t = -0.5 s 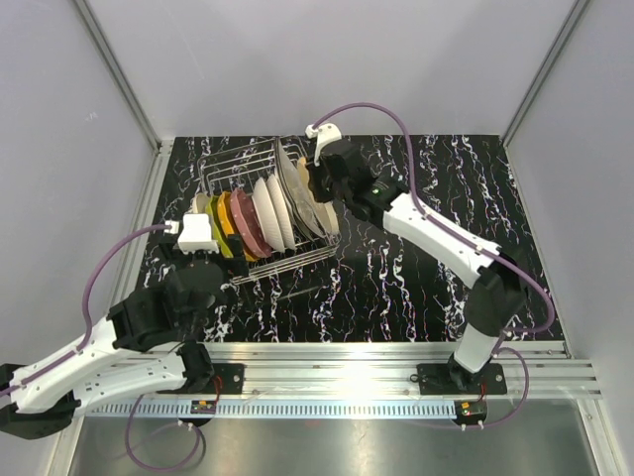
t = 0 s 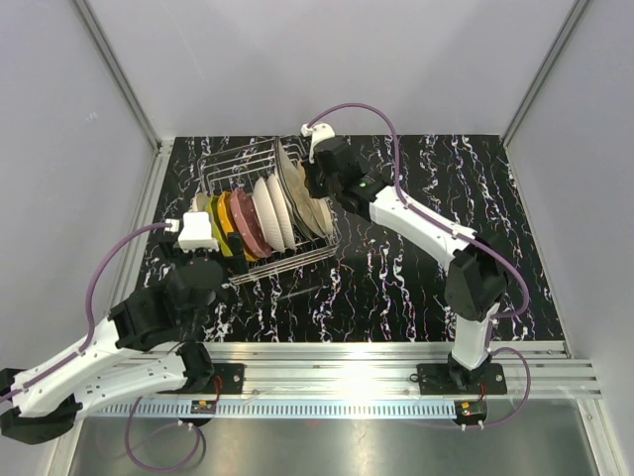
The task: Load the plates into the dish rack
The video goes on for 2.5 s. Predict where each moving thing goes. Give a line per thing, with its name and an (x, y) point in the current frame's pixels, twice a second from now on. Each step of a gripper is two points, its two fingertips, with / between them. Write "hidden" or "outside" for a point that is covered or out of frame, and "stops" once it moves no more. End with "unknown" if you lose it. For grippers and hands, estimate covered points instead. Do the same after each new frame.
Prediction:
robot's left gripper: (196, 241)/(238, 239) (198, 240)/(240, 239) (199, 241)/(241, 239) (200, 236)/(241, 234) (165, 218)/(207, 205) (166, 231)/(207, 220)
robot's right gripper: (307, 183)/(312, 181) (295, 179)/(311, 172) (292, 174)/(321, 164) (336, 176)/(371, 170) (417, 209)/(453, 216) (436, 218)/(469, 232)

